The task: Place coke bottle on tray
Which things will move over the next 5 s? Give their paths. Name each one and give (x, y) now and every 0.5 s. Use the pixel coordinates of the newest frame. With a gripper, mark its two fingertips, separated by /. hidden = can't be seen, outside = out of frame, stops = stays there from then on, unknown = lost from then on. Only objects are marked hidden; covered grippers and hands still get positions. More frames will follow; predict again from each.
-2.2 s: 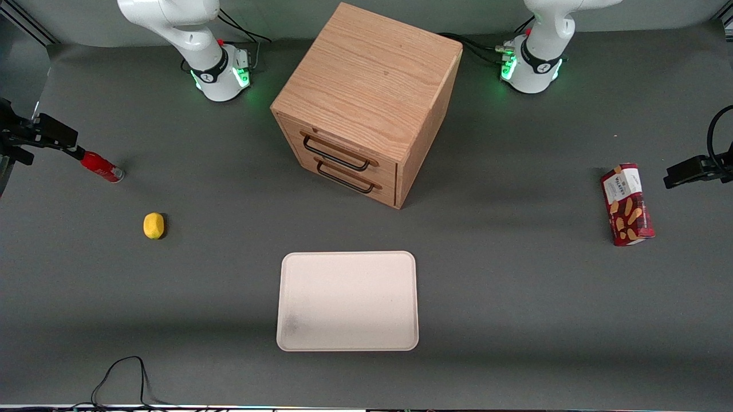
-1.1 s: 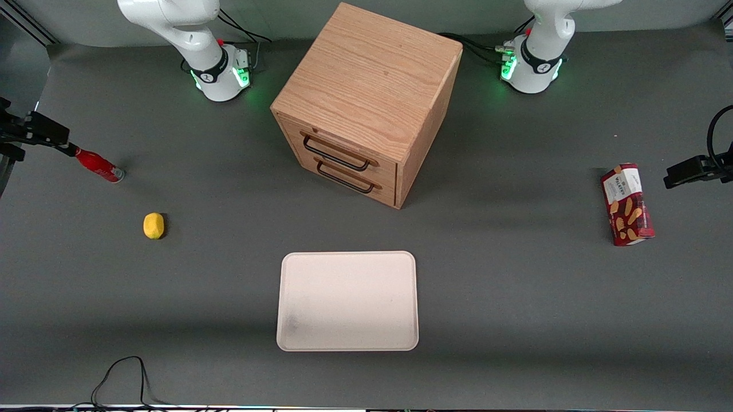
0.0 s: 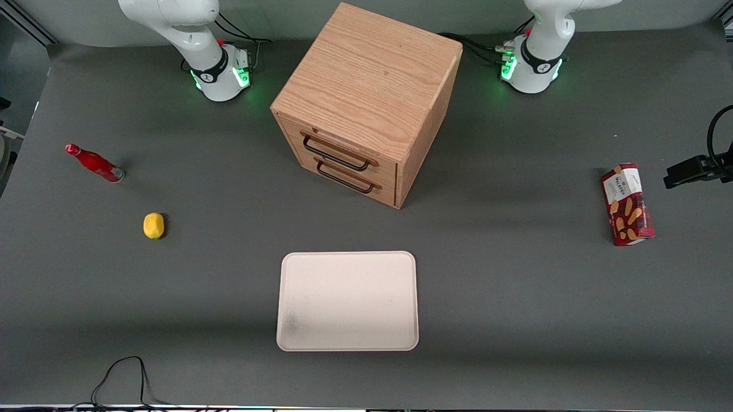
red coke bottle: (99, 165) (99, 165) (99, 165) (99, 165) (99, 165) (99, 165) (99, 165) (99, 165) (96, 165) (65, 161) (15, 147)
gripper: outside outside outside/(10, 103) (9, 132)/(44, 124) (33, 146)/(66, 139) (52, 150)/(83, 142) (62, 157)/(92, 149) (70, 158)/(92, 152) (77, 158)/(88, 155) (41, 156)/(52, 152) outside

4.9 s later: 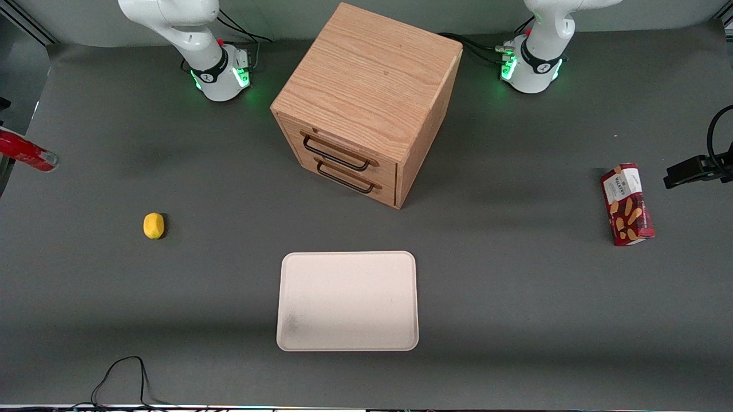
red coke bottle: (23, 150) (9, 156) (56, 209) (135, 250) (190, 261) (244, 272) (278, 290) (292, 307) stops
gripper: outside outside (17, 207)/(34, 199) (132, 249)/(149, 242) (227, 242)/(243, 237) (242, 252)/(258, 248) (265, 283)/(280, 280) (276, 303)/(289, 300) (279, 303)/(292, 300) (273, 304)/(294, 299) (244, 273)/(282, 265)

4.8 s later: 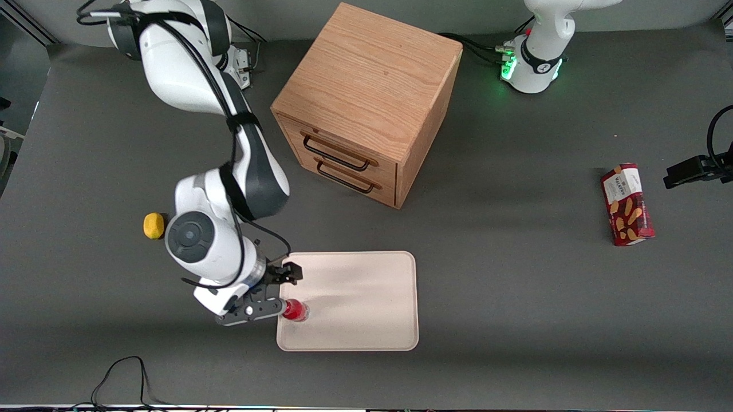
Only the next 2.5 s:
gripper: (257, 290)/(294, 282) (198, 237)/(242, 230) (95, 181)/(137, 181) (50, 166)/(93, 164) (44, 165)/(87, 162) (42, 166)/(87, 162)

